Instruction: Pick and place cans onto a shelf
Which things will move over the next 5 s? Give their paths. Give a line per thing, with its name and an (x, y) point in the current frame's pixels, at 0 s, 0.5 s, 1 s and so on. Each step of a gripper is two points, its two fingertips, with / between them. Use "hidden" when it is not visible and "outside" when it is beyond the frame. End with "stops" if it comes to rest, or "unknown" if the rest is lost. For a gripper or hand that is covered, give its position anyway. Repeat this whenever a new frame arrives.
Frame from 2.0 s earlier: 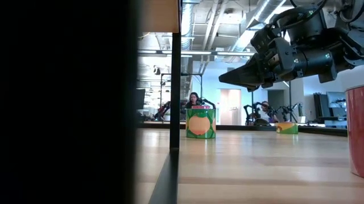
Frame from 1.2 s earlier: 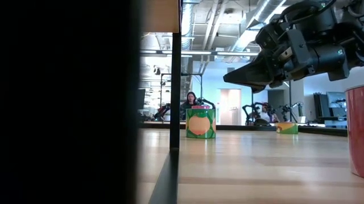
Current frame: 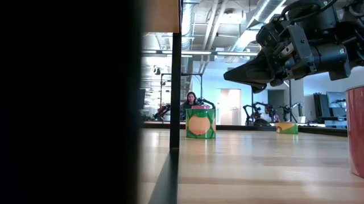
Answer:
red can: (357, 131) (357, 131) (357, 131) (357, 131) (357, 131) (357, 131) (356, 131) (350, 110) (337, 24) hidden hidden
right gripper: (224, 76)/(226, 76) (222, 69)/(225, 70) (221, 67)/(224, 68) (215, 82)/(217, 83) (249, 93)/(242, 95) (326, 86)/(303, 91) outside outside outside outside outside

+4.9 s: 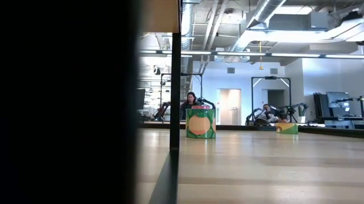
green peach can: (201, 124) (201, 124) (201, 124) (201, 124) (201, 124) (201, 124) (201, 124) (201, 124) (202, 124) (208, 124) (227, 124)
left gripper: outside outside outside outside outside outside (167, 41)/(164, 43) (178, 66)/(178, 66) (192, 96)/(195, 94) (201, 114)/(204, 110) (200, 107)/(202, 106)

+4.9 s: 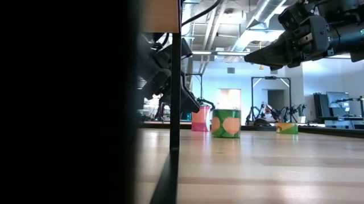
green peach can: (226, 124) (229, 124) (229, 124) (227, 124) (226, 124) (220, 124) (218, 124) (202, 124) (195, 116) (192, 106) hidden
left gripper: (198, 110)/(200, 108) (209, 97)/(210, 95) (209, 97)/(211, 95) (209, 98)/(211, 95) (208, 98)/(211, 96) (209, 97)/(211, 95) (206, 100)/(209, 97) (201, 110)/(206, 101) (196, 106)/(201, 98) (192, 98)/(195, 93) outside
right gripper: (245, 58)/(246, 60) (245, 58)/(246, 60) (246, 67)/(249, 68) (244, 87)/(246, 87) (241, 107)/(243, 106) (228, 123)/(231, 123) (238, 130)/(239, 128) (224, 126)/(226, 126) (223, 123)/(225, 122) (227, 120)/(229, 120) (231, 112)/(233, 112)

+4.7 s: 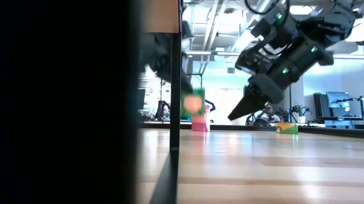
right gripper: (229, 118)/(231, 118) (232, 108)/(234, 108) (235, 97)/(237, 97) (243, 89)/(245, 90) (243, 86)/(246, 87) (244, 86)/(246, 87) (244, 87)/(246, 87) (244, 88)/(246, 89) (239, 91)/(241, 91) (219, 95)/(221, 95) (204, 104)/(206, 103)

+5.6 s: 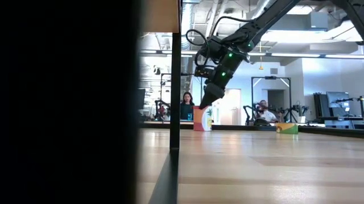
pink pineapple can: (202, 118) (186, 102) (163, 83) (163, 83) (169, 91) (170, 93) (172, 95) (173, 105) (168, 117) (165, 121) (166, 121)
wooden shelf with black frame: (88, 85) (88, 85) (88, 85) (88, 85) (88, 85) (88, 85) (88, 85) (88, 85) (88, 85) (90, 85) (105, 85)
right gripper: (200, 108)/(202, 108) (186, 88)/(188, 88) (165, 64)/(167, 65) (164, 63)/(166, 63) (170, 72)/(173, 73) (173, 74)/(175, 75) (175, 76)/(177, 77) (175, 77)/(179, 76) (193, 78)/(197, 78) (214, 86)/(217, 86) (221, 99)/(224, 100)

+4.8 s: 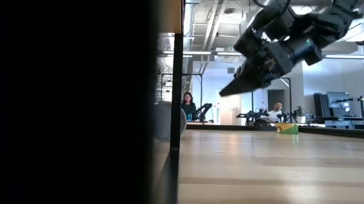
pink pineapple can: (166, 121) hidden hidden hidden hidden hidden hidden hidden hidden (137, 120) (134, 120)
wooden shelf with black frame: (93, 85) (131, 85) (154, 85) (159, 85) stops
left gripper: outside (131, 108)/(134, 105) (143, 88)/(146, 86) (147, 90)/(150, 88) (146, 90)/(149, 87) (146, 90)/(149, 88) (146, 91)/(148, 88) (146, 91)/(148, 88) (146, 91)/(148, 88) (140, 92)/(143, 90) (135, 93)/(138, 91)
right gripper: (220, 93)/(222, 95) (224, 111)/(226, 112) (222, 112)/(224, 113) (220, 114)/(222, 114) (215, 118)/(217, 118) (198, 119)/(200, 119) (189, 120)/(191, 120) (185, 120)/(188, 120) (181, 120)/(183, 120) (167, 120)/(169, 120) (164, 120)/(167, 120)

